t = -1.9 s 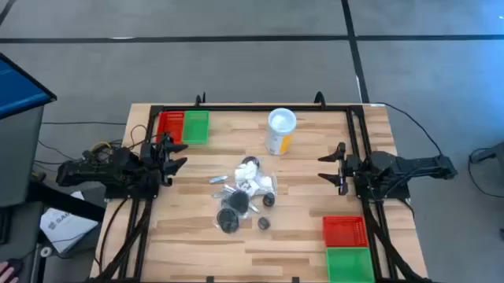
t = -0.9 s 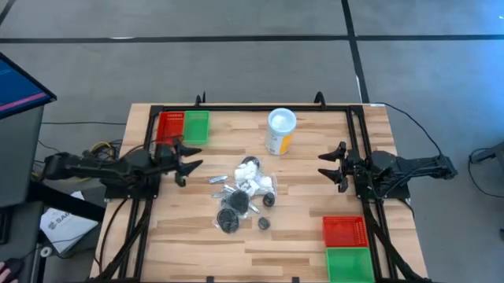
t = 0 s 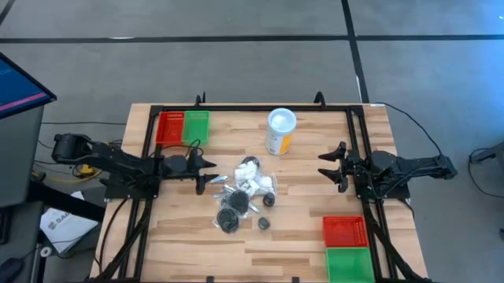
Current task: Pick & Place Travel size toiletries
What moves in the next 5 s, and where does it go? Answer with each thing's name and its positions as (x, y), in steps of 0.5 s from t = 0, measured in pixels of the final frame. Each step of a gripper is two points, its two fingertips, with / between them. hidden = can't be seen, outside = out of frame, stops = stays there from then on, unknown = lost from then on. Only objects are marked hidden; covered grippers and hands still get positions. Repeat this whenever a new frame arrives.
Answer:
small silver tube: (218, 179) (218, 179) (218, 177) (218, 176) (221, 174) (233, 170) (247, 163) (254, 160) (269, 160) (276, 162) (276, 162)
robot's left gripper: (217, 166)/(219, 175) (215, 173)/(218, 182) (214, 176)/(216, 183) (214, 176)/(214, 178) (217, 176)/(217, 177) (228, 171)/(228, 173) (244, 163)/(245, 165) (251, 161)/(251, 163) (268, 162)/(269, 165) stops
robot's right gripper: (317, 169)/(317, 157) (317, 169)/(317, 157) (317, 169)/(317, 157) (317, 169)/(317, 157) (316, 169)/(317, 157) (316, 167)/(317, 155) (317, 164)/(317, 152) (308, 165)/(309, 151) (285, 168)/(286, 153) (278, 170)/(280, 154) (277, 168)/(278, 154)

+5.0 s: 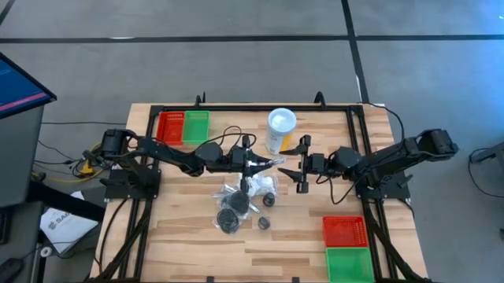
small silver tube: (276, 162) (277, 164) (279, 164) (285, 168) (306, 189) (325, 210) (340, 226) (346, 233) (345, 234) (343, 233) (342, 231)
robot's right gripper: (277, 168)/(278, 154) (277, 164)/(277, 162) (277, 165)/(277, 163) (284, 164)/(284, 162) (303, 180)/(303, 178) (324, 208)/(324, 207) (335, 220)/(335, 218) (340, 227)/(341, 226) (340, 227)/(340, 225) (337, 225)/(338, 223) (336, 224)/(336, 221)

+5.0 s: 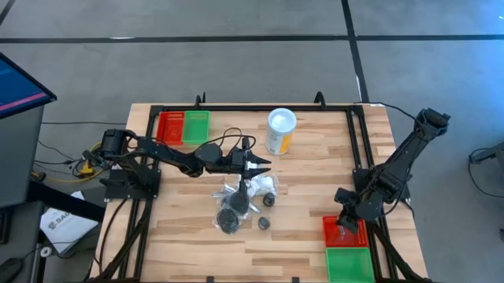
robot's left gripper: (271, 163)/(271, 168) (271, 163)/(271, 168) (271, 163)/(271, 169) (270, 168)/(270, 173) (263, 163)/(264, 167) (259, 163)/(260, 167) (260, 174)/(260, 178) (259, 180)/(259, 182) (260, 176)/(260, 176) (259, 176)/(259, 177) (256, 169)/(256, 176)
robot's right gripper: (336, 224)/(336, 221) (339, 227)/(339, 224) (340, 231)/(341, 224) (338, 237)/(338, 228) (324, 225)/(325, 215) (315, 214)/(314, 203) (312, 211)/(311, 200) stops

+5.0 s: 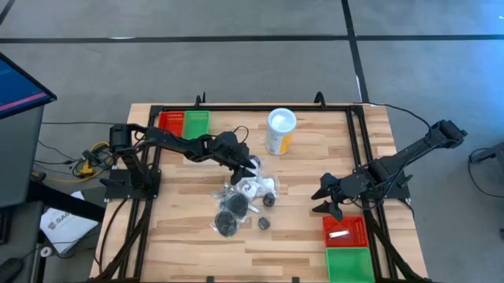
clear packet of white cotton: (248, 187) (248, 188) (249, 189) (252, 181) (257, 174) (266, 176) (282, 183) (283, 188) (287, 192) (288, 193) (293, 196)
robot's left gripper: (256, 169)/(256, 176) (254, 178)/(253, 185) (249, 185)/(249, 185) (253, 173)/(253, 173) (256, 167)/(256, 167) (261, 169)/(261, 169) (279, 179)/(279, 179) (281, 183)/(281, 183) (284, 186)/(284, 187) stops
robot's right gripper: (312, 210)/(311, 199) (312, 210)/(311, 200) (312, 210)/(311, 200) (311, 210)/(311, 199) (307, 208)/(305, 197) (299, 196)/(297, 184) (291, 194)/(290, 185) (290, 192)/(289, 184) (290, 190)/(289, 183) (290, 189)/(290, 189) (294, 192)/(294, 192)

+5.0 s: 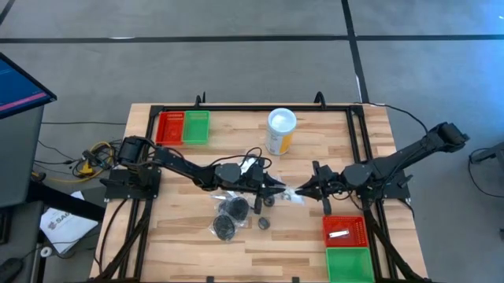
clear packet of white cotton: (293, 196) (317, 209) (344, 237) (365, 257) (364, 269) (365, 268) (355, 267) (348, 267) stops
robot's left gripper: (286, 185)/(286, 188) (286, 185)/(286, 189) (286, 185)/(286, 188) (286, 185)/(286, 188) (286, 185)/(286, 188) (286, 185)/(286, 188) (286, 185)/(286, 188) (286, 185)/(286, 188) (284, 192)/(284, 196) (279, 193)/(278, 199) (276, 189)/(275, 202)
robot's right gripper: (294, 192)/(294, 192) (314, 205)/(314, 205) (340, 234)/(340, 234) (360, 254)/(360, 254) (359, 265)/(359, 265) (357, 263)/(357, 263) (361, 259)/(363, 255) (359, 260)/(363, 252) (338, 253)/(340, 243) (320, 241)/(320, 231) (314, 235)/(313, 224)

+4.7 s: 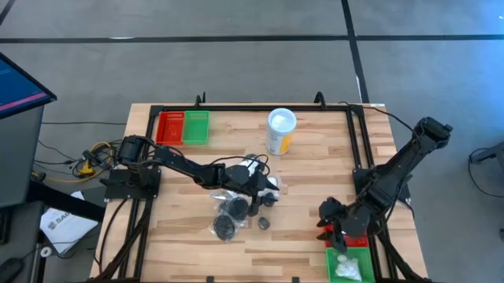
small dark round jar: (269, 200) (269, 200) (269, 200) (269, 200) (269, 200) (269, 200) (261, 186) (239, 163) (217, 139) (203, 121) (197, 116)
robot's left gripper: (279, 191)/(278, 201) (276, 189)/(275, 202) (273, 192)/(271, 205) (274, 194)/(273, 207) (275, 197)/(274, 207) (275, 197)/(274, 204) (267, 182)/(267, 190) (241, 155)/(244, 162) (217, 131)/(221, 135) (203, 114)/(208, 117) (193, 109)/(199, 111)
robot's right gripper: (317, 238)/(317, 227) (312, 233)/(311, 222) (311, 233)/(311, 222) (310, 233)/(310, 222) (310, 233)/(309, 222) (309, 232)/(308, 222) (305, 225)/(305, 216) (302, 220)/(302, 211) (297, 218)/(297, 209) (290, 217)/(291, 209) (289, 218)/(290, 210)

